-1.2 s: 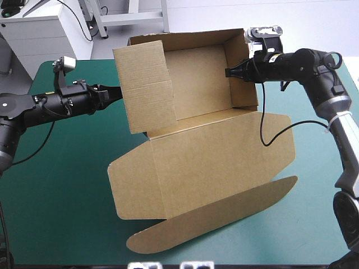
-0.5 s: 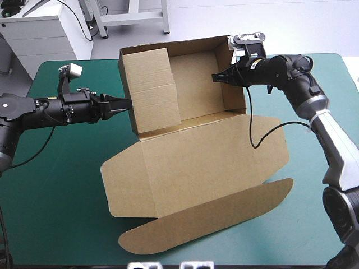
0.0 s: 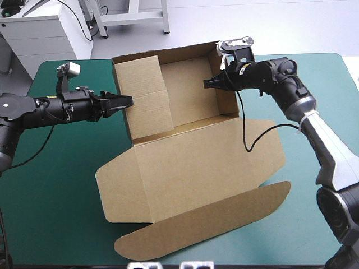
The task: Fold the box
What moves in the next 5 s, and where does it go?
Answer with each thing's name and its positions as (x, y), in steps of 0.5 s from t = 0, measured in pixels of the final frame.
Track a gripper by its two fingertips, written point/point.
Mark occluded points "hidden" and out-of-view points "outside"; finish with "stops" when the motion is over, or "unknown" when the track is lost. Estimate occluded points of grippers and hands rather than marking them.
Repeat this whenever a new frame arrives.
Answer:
brown cardboard box: (187, 152) (187, 157) (183, 162) (178, 166) (172, 169) (183, 183) (187, 187) (187, 188) (194, 191) (193, 193) (193, 194)
left gripper: (132, 99)/(132, 103) (136, 106)/(136, 110) (133, 111)/(131, 115) (127, 112)/(125, 115) (121, 113)/(119, 115) (139, 133)/(136, 133) (146, 140)/(143, 141) (151, 140)/(148, 141) (160, 139)/(157, 140) (162, 116)/(158, 117) (146, 97)/(142, 99)
right gripper: (220, 86)/(225, 86) (217, 92)/(221, 92) (214, 98)/(218, 98) (215, 105)/(219, 104) (216, 111)/(221, 111) (228, 133)/(233, 133) (232, 141)/(237, 141) (230, 145)/(235, 145) (229, 136)/(233, 136) (235, 126)/(239, 126) (242, 123)/(247, 124)

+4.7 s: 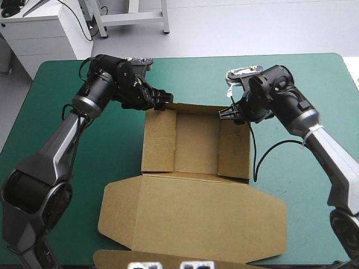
brown cardboard box: (193, 194) (193, 194) (193, 193) (192, 190) (205, 181) (267, 157) (303, 150) (304, 154) stops
left gripper: (163, 109)/(159, 109) (137, 91)/(134, 93) (112, 118)/(110, 121) (88, 165)/(86, 170) (81, 181)/(79, 186) (79, 189)/(78, 195) (79, 188)/(77, 193) (80, 187)/(78, 193) (69, 185)/(67, 190) (65, 192)/(64, 197) (84, 217)/(83, 222)
right gripper: (237, 123)/(242, 123) (245, 124)/(249, 124) (238, 130)/(243, 131) (226, 139)/(231, 139) (245, 138)/(256, 139) (319, 118)/(330, 121) (355, 122)/(356, 128) (358, 127)/(358, 134) outside (335, 130)/(353, 133) (299, 185)/(331, 186)

